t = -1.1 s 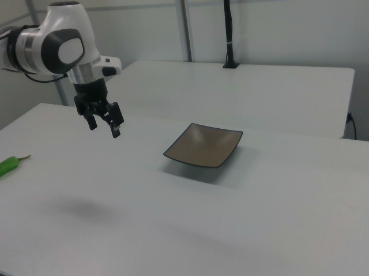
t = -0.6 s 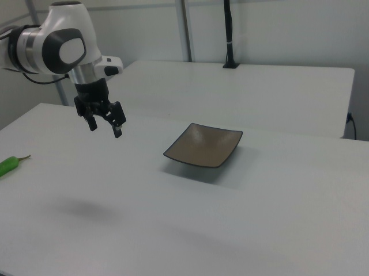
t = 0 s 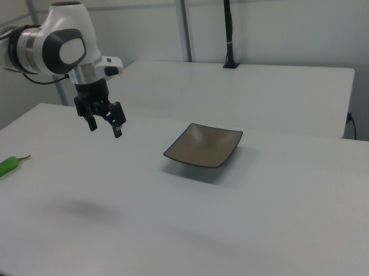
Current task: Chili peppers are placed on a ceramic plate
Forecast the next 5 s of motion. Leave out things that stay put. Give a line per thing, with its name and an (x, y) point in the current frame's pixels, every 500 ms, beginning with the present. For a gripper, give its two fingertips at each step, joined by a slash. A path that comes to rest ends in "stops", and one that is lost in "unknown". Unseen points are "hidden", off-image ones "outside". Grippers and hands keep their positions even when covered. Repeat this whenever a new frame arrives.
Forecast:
green chili pepper: (5, 167) (5, 167) (5, 167) (5, 167) (5, 167) (5, 167) (5, 167) (4, 167) (3, 160) (6, 151) (29, 140)
gripper: (119, 136)/(96, 130) (110, 132)/(88, 124) (81, 125)/(60, 116) (59, 126)/(42, 113) (26, 146)/(9, 134) (10, 164)/outside (7, 170)/outside (9, 170)/(2, 166) (8, 164)/(2, 159) (11, 155)/(4, 152) (36, 143)/(26, 143)

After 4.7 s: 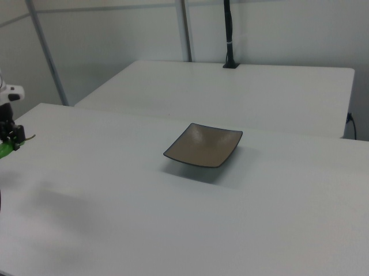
green chili pepper: (7, 148) (40, 136) (74, 129) (109, 122) (145, 123) (173, 129) (185, 137) (197, 146) (201, 148) stops
gripper: (16, 150)/(8, 148) (53, 138)/(43, 138) (98, 124)/(88, 124) (121, 115)/(111, 114) (158, 116)/(149, 115) (192, 123)/(183, 122) (202, 131)/(187, 128) (203, 127)/(182, 123) (182, 129)/(160, 124) (153, 123)/(129, 118) (120, 126)/(95, 120)

